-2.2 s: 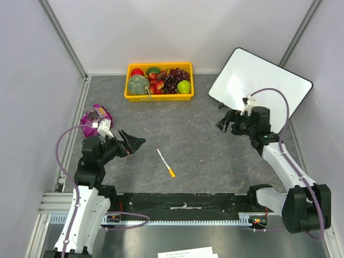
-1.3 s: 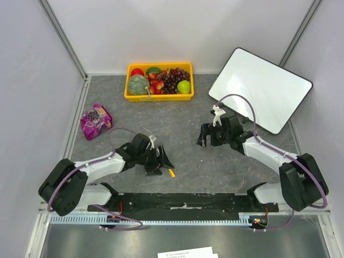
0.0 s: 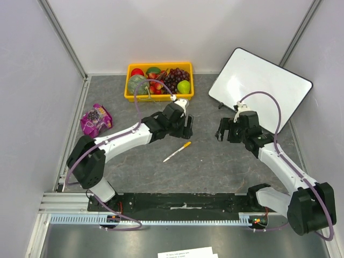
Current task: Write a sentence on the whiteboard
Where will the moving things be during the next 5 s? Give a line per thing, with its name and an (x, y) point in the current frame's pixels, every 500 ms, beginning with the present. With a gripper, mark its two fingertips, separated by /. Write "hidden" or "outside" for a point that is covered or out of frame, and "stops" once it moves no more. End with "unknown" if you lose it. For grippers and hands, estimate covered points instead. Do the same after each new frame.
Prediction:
white marker with yellow cap: (177, 152) (178, 151) (178, 150) (179, 142) (182, 135) (187, 133) (189, 134) (190, 132) (193, 126) (201, 121) (208, 122)
robot's left gripper: (178, 130)/(191, 134) (162, 157)/(171, 160) (173, 158)/(173, 158) (170, 154)/(170, 154) (177, 146)/(177, 146) (182, 144)/(182, 144) (184, 146)/(184, 146) (182, 147)/(182, 147) (168, 138)/(180, 144) (175, 136)/(187, 138) (210, 127)/(222, 130)
robot's right gripper: (217, 135)/(233, 135) (214, 135)/(230, 136) (213, 137)/(228, 138) (202, 140)/(216, 137) (190, 132)/(195, 126) (185, 135)/(186, 131) (185, 136)/(185, 134) (184, 137)/(184, 137) (190, 124)/(190, 124) (195, 124)/(195, 124) (203, 122)/(203, 122)

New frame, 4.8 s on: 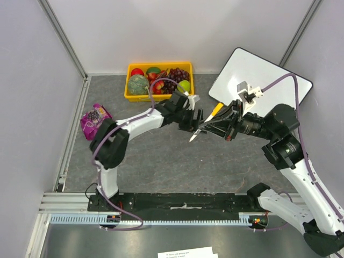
white marker with yellow cap: (206, 123) (208, 120) (206, 118) (201, 117) (194, 115) (183, 108) (164, 105) (158, 114) (159, 122) stops
robot's left gripper: (194, 131)/(206, 133) (227, 128)/(239, 131) (208, 128)/(219, 130) (176, 97)/(183, 106) (193, 123)/(193, 131) (191, 128)/(191, 128) (163, 115)/(163, 115) (160, 128)/(160, 128) (160, 133)/(160, 133) stops
robot's right gripper: (200, 123)/(200, 123) (203, 120)/(203, 120) (201, 117)/(201, 117) (195, 119)/(195, 119) (193, 120)/(193, 120) (190, 123)/(198, 114) (199, 118)/(214, 118) (223, 122)/(240, 127) (236, 123)/(250, 129) (241, 119)/(249, 123) (245, 120)/(246, 121)

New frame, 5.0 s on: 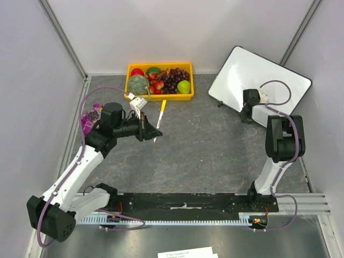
white marker with yellow cap: (160, 121) (158, 124) (157, 125) (156, 126) (156, 127) (155, 130) (158, 139) (159, 145) (161, 144) (169, 136) (172, 134)
whiteboard with black rim: (260, 89) (248, 98) (222, 106) (188, 115) (180, 118) stops
robot's left gripper: (161, 133)/(161, 133) (160, 136)/(160, 136) (159, 137)/(159, 137) (159, 137)/(159, 137) (158, 139)/(158, 139) (158, 142)/(158, 142) (159, 152)/(159, 152) (159, 159)/(159, 159) (159, 161)/(159, 161) (160, 150)/(161, 156) (166, 145)/(167, 148)
robot's right gripper: (244, 120)/(246, 121) (240, 132)/(241, 132) (221, 143)/(223, 143) (197, 148)/(198, 148) (191, 153)/(195, 152) (188, 160)/(204, 156) (173, 148)/(182, 136) (160, 147)/(160, 140) (154, 150)/(154, 150) (164, 138)/(164, 138) (167, 136)/(167, 136)

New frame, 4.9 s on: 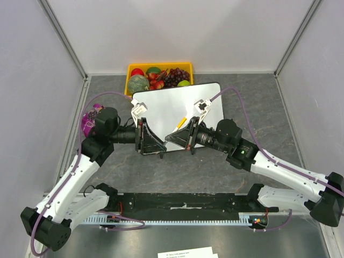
white marker with yellow cap: (171, 134) (173, 134) (171, 137) (171, 141) (171, 140) (173, 139) (186, 143) (200, 151) (199, 146) (195, 133) (192, 132)
robot's left gripper: (165, 144)/(166, 148) (168, 144)/(168, 144) (166, 150)/(166, 150) (165, 154)/(165, 154) (165, 154)/(165, 154) (164, 152)/(165, 157) (156, 146)/(161, 153) (150, 152)/(159, 155) (148, 152)/(159, 153) (143, 148)/(155, 147) (164, 144)/(172, 146)
robot's right gripper: (167, 136)/(167, 136) (166, 140)/(173, 135) (170, 144)/(174, 132) (167, 148)/(166, 142) (166, 145)/(166, 145) (167, 143)/(167, 143) (182, 148)/(182, 148) (196, 155)/(196, 155) (195, 157)/(195, 157) (193, 133)/(193, 133) (191, 135)/(191, 135)

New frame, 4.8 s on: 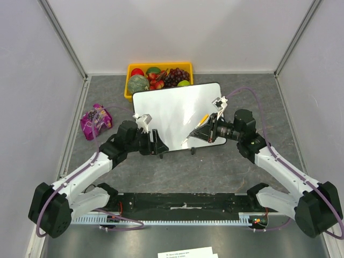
white marker with yellow cap: (195, 130) (188, 138) (183, 138) (183, 142) (183, 144) (183, 145) (184, 145) (188, 144) stops
robot's left gripper: (158, 147)/(167, 148) (173, 142)/(178, 147) (182, 149)/(182, 149) (181, 152)/(181, 152) (181, 154)/(181, 154) (181, 155)/(181, 155) (181, 154)/(182, 156) (179, 154)/(182, 157) (183, 160)/(183, 160) (181, 161)/(181, 161) (181, 162)/(181, 162)
robot's right gripper: (191, 133)/(191, 133) (184, 141)/(184, 141) (179, 142)/(179, 142) (177, 140)/(179, 136) (178, 142)/(178, 139) (179, 146)/(180, 143) (181, 146)/(181, 146) (185, 146)/(185, 145) (185, 145)/(186, 143) (183, 150)/(185, 145) (184, 149)/(184, 148)

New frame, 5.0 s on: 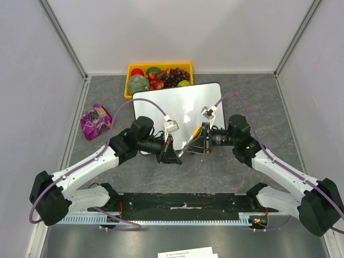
white marker with yellow cap: (188, 144) (189, 144) (191, 144) (198, 141) (203, 140) (204, 140) (204, 141) (205, 141) (205, 141) (208, 139) (209, 140)
whiteboard with black rim: (179, 118) (179, 118) (179, 118) (179, 118) (179, 118) (179, 118) (182, 128) (188, 137) (187, 145) stops
robot's left gripper: (181, 162)/(181, 162) (181, 163)/(181, 163) (181, 162)/(182, 163) (160, 157)/(172, 160) (155, 160)/(165, 160) (161, 156)/(162, 156) (164, 167)/(165, 167) (173, 178)/(174, 178) (165, 184)/(166, 184) (163, 187)/(172, 187) (166, 180)/(183, 183)
robot's right gripper: (184, 149)/(184, 148) (185, 146)/(186, 144) (186, 146)/(186, 146) (198, 139)/(198, 139) (202, 140)/(202, 140) (202, 141)/(202, 141) (202, 141)/(202, 141) (203, 141)/(203, 141) (204, 142)/(204, 142) (205, 140)/(205, 140) (206, 140)/(206, 140)

